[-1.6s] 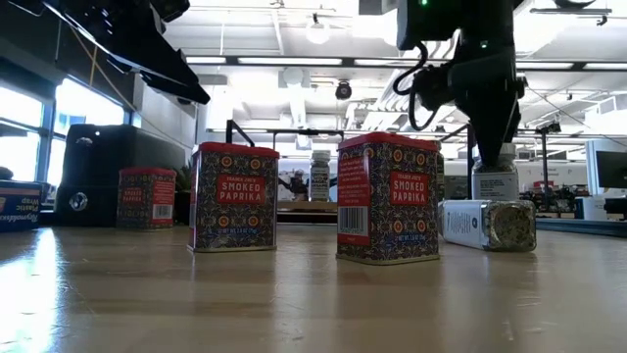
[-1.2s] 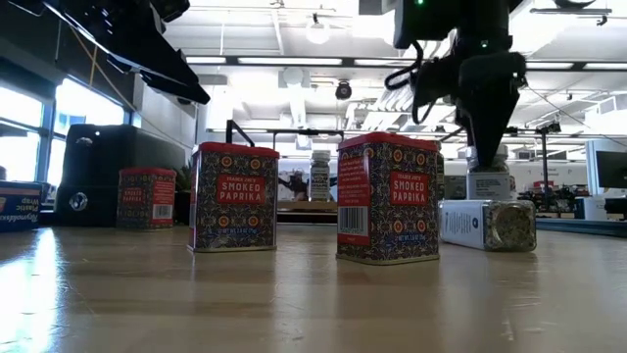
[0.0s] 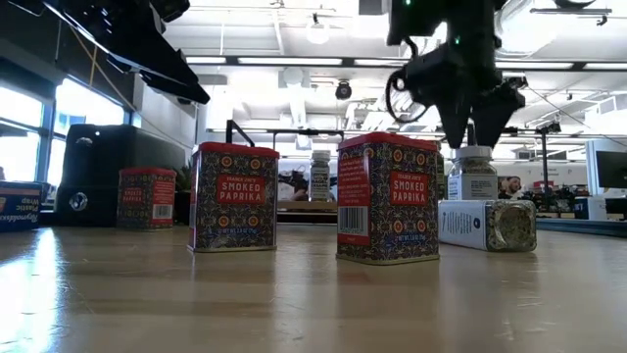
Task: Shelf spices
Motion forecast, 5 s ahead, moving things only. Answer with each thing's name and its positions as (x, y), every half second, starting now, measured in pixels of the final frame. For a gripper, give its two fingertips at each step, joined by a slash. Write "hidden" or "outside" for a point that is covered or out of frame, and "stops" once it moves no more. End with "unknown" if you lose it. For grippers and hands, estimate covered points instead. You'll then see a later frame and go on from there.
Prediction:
white-labelled bagel seasoning jar: (473, 192) (475, 192) (478, 191) (479, 191) (479, 191) (479, 191) (479, 191) (470, 191) (465, 192) (463, 192) (425, 151)
robot's right gripper: (455, 148)/(482, 157) (448, 156)/(471, 165) (454, 148)/(449, 156) (422, 94)/(433, 108) (442, 111)/(452, 122) (458, 144)/(487, 156) (458, 154)/(488, 162) (450, 150)/(456, 160) (423, 122)/(425, 130) (459, 142)/(466, 153) (458, 163)/(463, 168)

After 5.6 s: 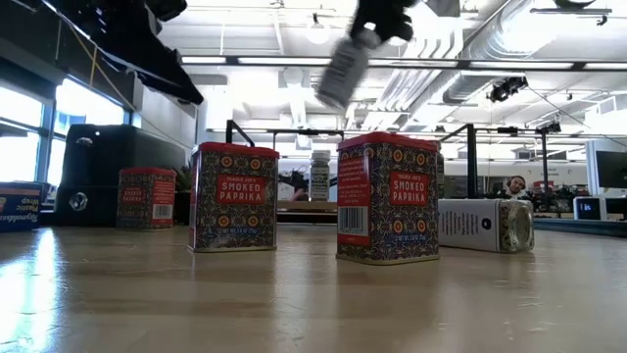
white-labelled bagel seasoning jar: (347, 68) (312, 146) (324, 173) stops
robot's left gripper: (204, 99)/(192, 84) (200, 85)/(190, 70) (200, 85)/(190, 70) (200, 85)/(190, 70) (199, 86)/(190, 70) (199, 86)/(190, 69) (199, 86)/(190, 69) (203, 84)/(199, 71) stops
robot's right gripper: (353, 41)/(361, 57) (315, 122)/(317, 125) (325, 152)/(325, 153) (326, 153)/(325, 149) (331, 136)/(337, 136) (342, 154)/(344, 155) (335, 159)/(337, 159) (310, 121)/(312, 121) (284, 159)/(285, 158) (297, 162)/(298, 162) (297, 158)/(298, 158)

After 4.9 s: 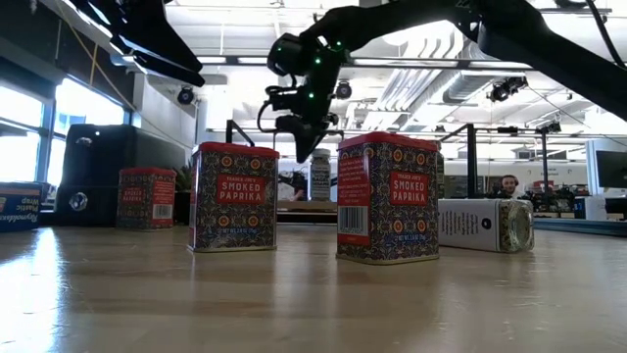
robot's left gripper: (205, 82)/(203, 70) (201, 86)/(198, 74) (187, 88)/(184, 81) (240, 48)/(241, 33) (301, 124)/(301, 124) (304, 156)/(304, 156) (307, 151)/(307, 151) (291, 119)/(291, 119) (230, 80)/(230, 80) (209, 106)/(209, 106) (209, 106)/(209, 106)
robot's right gripper: (300, 161)/(301, 161) (300, 104)/(301, 103) (352, 107)/(352, 107) (385, 115)/(385, 115) (366, 115)/(366, 115) (366, 113)/(366, 113) (366, 113)/(366, 113) (372, 95)/(372, 95) (393, 96)/(395, 105) (399, 174)/(423, 188) (410, 234)/(432, 231)

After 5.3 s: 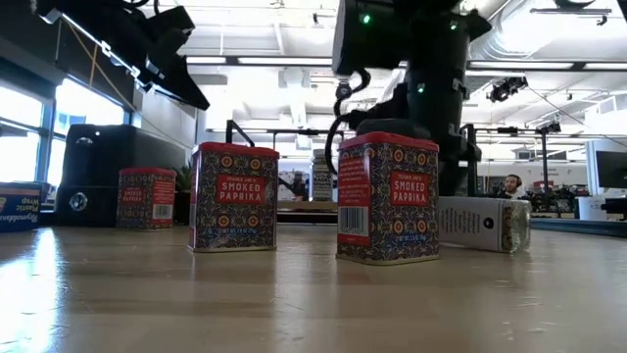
white-labelled bagel seasoning jar: (474, 223) hidden hidden hidden hidden hidden hidden hidden (315, 166) (321, 171) (324, 172)
robot's right gripper: (413, 231)/(429, 228) (374, 149)/(393, 151) (368, 158)/(385, 161) (359, 169)/(384, 171) (354, 97)/(375, 108) (424, 135)/(412, 152) (393, 156)/(376, 167) (338, 94)/(338, 107) (293, 137)/(295, 139) (299, 147)/(306, 149) (306, 146)/(316, 145)

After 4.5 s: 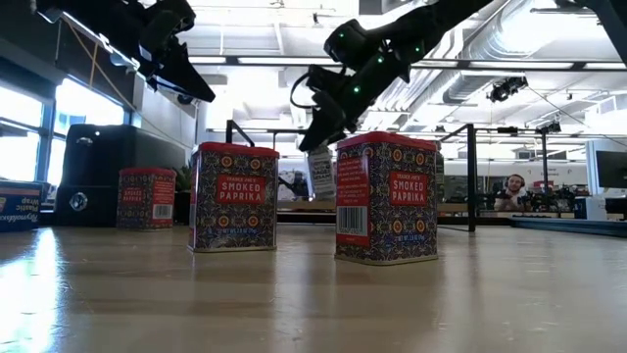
smoked paprika tin: (146, 198) (146, 198) (146, 198) (146, 198) (146, 198) (146, 198) (146, 196) (143, 197) (128, 212) stops
robot's left gripper: (215, 98)/(215, 98) (215, 98)/(215, 98) (215, 98)/(215, 98) (215, 98)/(215, 98) (215, 98)/(215, 98) (188, 98)/(188, 98) (161, 133)/(145, 131) (158, 178)/(125, 186) (143, 178)/(112, 178) (169, 160)/(144, 144) (170, 159)/(150, 144)
robot's right gripper: (299, 147)/(306, 149) (306, 146)/(316, 145) (315, 114)/(324, 115) (322, 152)/(325, 152) (301, 141)/(306, 141) (291, 66)/(295, 69) (320, 26)/(322, 33) (385, 11)/(388, 15) (384, 8)/(388, 11) (384, 9)/(388, 12) (366, 73)/(368, 72)

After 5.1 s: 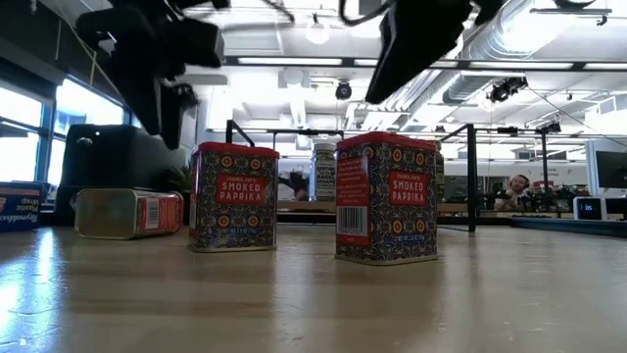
smoked paprika tin: (386, 198) (386, 198) (385, 193) (340, 222) stops
smoked paprika tin: (233, 197) (233, 197) (233, 197) (233, 197) (233, 197) (232, 197) (224, 197) (228, 191) (248, 176) (269, 161) (273, 179)
robot's left gripper: (176, 149)/(158, 136) (156, 109)/(144, 105) (155, 101)/(143, 102) (144, 71)/(134, 66) (139, 58)/(129, 49) (138, 68)/(130, 60) (136, 69)/(127, 60) (136, 69)/(127, 60) (139, 67)/(132, 59) stops
robot's right gripper: (373, 100)/(370, 100) (423, 78)/(367, 100) (409, 156)/(362, 160) (287, 75)/(286, 76) (294, 101)/(289, 108) (243, 141)/(231, 150) (232, 183)/(223, 184) (219, 168)/(218, 168) (268, 81)/(272, 82) (269, 136)/(274, 137) (267, 167)/(270, 165)

